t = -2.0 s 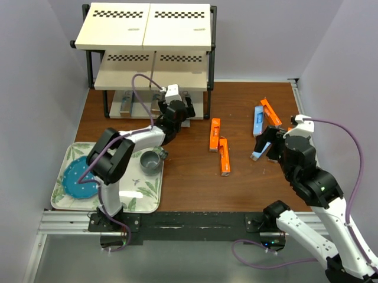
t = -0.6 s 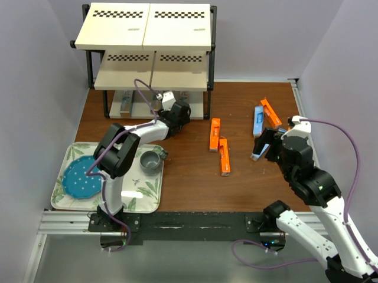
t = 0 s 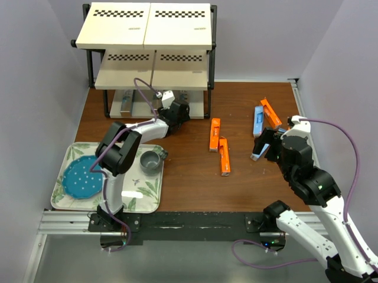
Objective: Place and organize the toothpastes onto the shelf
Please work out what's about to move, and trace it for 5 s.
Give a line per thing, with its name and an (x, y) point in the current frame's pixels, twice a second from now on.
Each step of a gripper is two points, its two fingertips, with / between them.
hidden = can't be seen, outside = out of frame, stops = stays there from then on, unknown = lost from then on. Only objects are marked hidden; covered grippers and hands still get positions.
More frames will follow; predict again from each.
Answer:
orange toothpaste box: (214, 135) (214, 135) (214, 135) (214, 135) (214, 135) (214, 135) (213, 135) (212, 135) (214, 139) (217, 146) (219, 151)
robot's left gripper: (171, 119)/(183, 114) (165, 120)/(179, 115) (155, 116)/(174, 114) (148, 124)/(168, 130) (151, 124)/(170, 132) (155, 126)/(174, 135) (158, 127)/(177, 137) (159, 128)/(178, 138) (161, 129)/(179, 139) (163, 130)/(181, 141) (164, 131)/(182, 142)
robot's right gripper: (256, 139)/(278, 143) (254, 139)/(277, 144) (239, 146)/(259, 150) (225, 146)/(244, 149) (221, 128)/(237, 132) (213, 121)/(226, 125) (208, 122)/(219, 126) (205, 122)/(216, 124) (207, 123)/(216, 124) (215, 135)/(224, 137) (215, 135)/(226, 138)

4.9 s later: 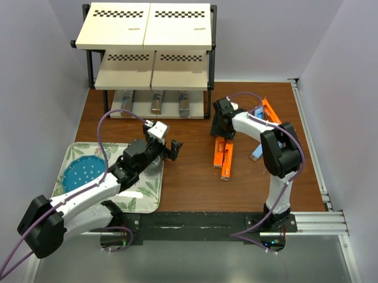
orange toothpaste box: (219, 151) (220, 151) (218, 148) (216, 146) (214, 144) (212, 146) (209, 144) (194, 132) (163, 108) (129, 83) (113, 69)
robot's left gripper: (164, 131)/(182, 142) (164, 131)/(182, 142) (170, 136)/(187, 147) (193, 144)/(208, 160) (201, 147)/(216, 163) (203, 150)/(211, 157) (202, 150)/(209, 156) (187, 140)/(195, 145) (156, 120)/(165, 123) (121, 91)/(130, 91) (108, 81)/(116, 81)
robot's right gripper: (215, 135)/(226, 138) (217, 139)/(227, 141) (218, 138)/(226, 139) (215, 134)/(222, 137) (214, 134)/(220, 138) (214, 135)/(220, 138) (210, 133)/(221, 140) (209, 119)/(226, 127) (217, 114)/(236, 119) (219, 120)/(238, 122) (219, 125)/(239, 124)

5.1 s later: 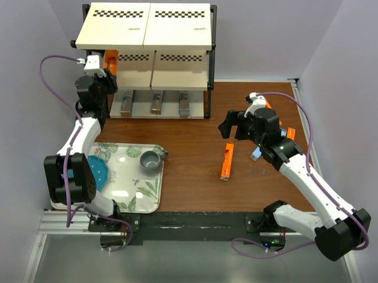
orange toothpaste box: (110, 65) (114, 68) stops
orange toothpaste box: (227, 161) (227, 161) (227, 161) (227, 161) (227, 161) (227, 161) (227, 161) (227, 161) (226, 161) (225, 155) (221, 147)
robot's left gripper: (106, 76)/(114, 76) (109, 75)/(118, 75) (105, 75)/(119, 75) (101, 72)/(116, 72) (104, 75)/(117, 74) (95, 75)/(114, 74) (124, 93)/(144, 96) (150, 123)/(166, 129) (169, 145)/(183, 153) (183, 152)/(197, 161) (197, 143)/(209, 155)
robot's right gripper: (219, 127)/(239, 125) (220, 127)/(239, 125) (220, 127)/(239, 125) (220, 128)/(239, 126) (220, 129)/(239, 127) (220, 129)/(240, 128) (227, 138)/(247, 141) (222, 145)/(237, 150) (224, 147)/(232, 150) (227, 142)/(232, 145) (227, 130)/(230, 135)

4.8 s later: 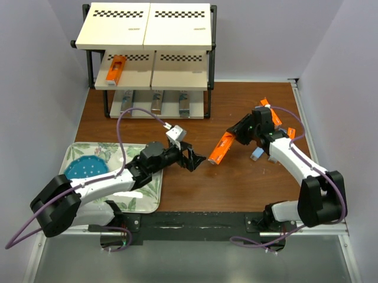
orange toothpaste box: (221, 147) (219, 145) (218, 144) (219, 143) (205, 130) (164, 88) (144, 71) (139, 66) stops
robot's left gripper: (192, 145)/(205, 157) (204, 148)/(215, 161) (208, 146)/(219, 155) (211, 148)/(218, 152) (198, 142)/(205, 145) (155, 100)/(164, 102) (131, 81)/(140, 82) (133, 72)/(141, 72) stops
robot's right gripper: (228, 131)/(232, 135) (227, 128)/(229, 133) (227, 128)/(229, 133) (228, 128)/(230, 133) (225, 120)/(234, 135) (228, 116)/(241, 127) (229, 120)/(244, 128) (231, 124)/(247, 130) stops

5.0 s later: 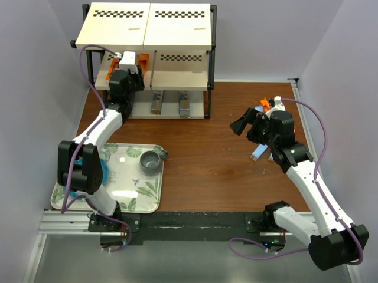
orange toothpaste box: (271, 113) (271, 113) (271, 113) hidden (271, 114) (271, 114) (271, 114) (269, 112) (263, 109) (244, 120) (235, 122)
robot's left gripper: (134, 74)/(142, 75) (132, 75)/(141, 75) (122, 71)/(143, 72) (114, 87)/(139, 92) (122, 112)/(145, 119) (135, 115)/(156, 123) (143, 119)/(163, 126) (149, 116)/(167, 125) (175, 118)/(190, 128) (211, 123)/(226, 134) (219, 125)/(236, 134)
robot's right gripper: (231, 125)/(248, 131) (231, 125)/(248, 131) (233, 124)/(250, 131) (244, 117)/(263, 126) (264, 105)/(283, 111) (260, 104)/(274, 105) (261, 105)/(270, 105) (266, 106)/(271, 107) (269, 95)/(273, 98) (250, 110)/(252, 115) (243, 110)/(244, 115)

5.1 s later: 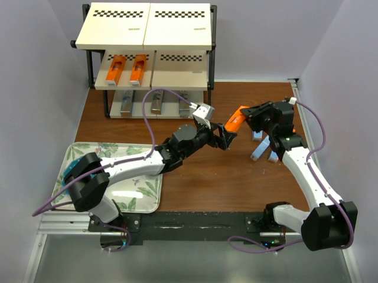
orange toothpaste box: (234, 122) (231, 123) (219, 118) (188, 97) (164, 76) (165, 68) stops
robot's left gripper: (219, 125)/(236, 133) (222, 129)/(230, 132) (217, 133)/(224, 135) (186, 113)/(195, 116) (158, 87)/(166, 88) (161, 77)/(169, 78) (158, 76)/(166, 77) (158, 76)/(167, 77) (152, 75)/(172, 77) (136, 63)/(160, 64) (128, 96)/(152, 99)
robot's right gripper: (242, 110)/(244, 115) (238, 110)/(240, 115) (234, 107)/(242, 122) (237, 108)/(250, 120) (241, 115)/(257, 124) (242, 118)/(260, 125) (242, 118)/(261, 125) (242, 120)/(261, 127) (241, 120)/(260, 127) (242, 118)/(261, 124) (262, 117)/(282, 128)

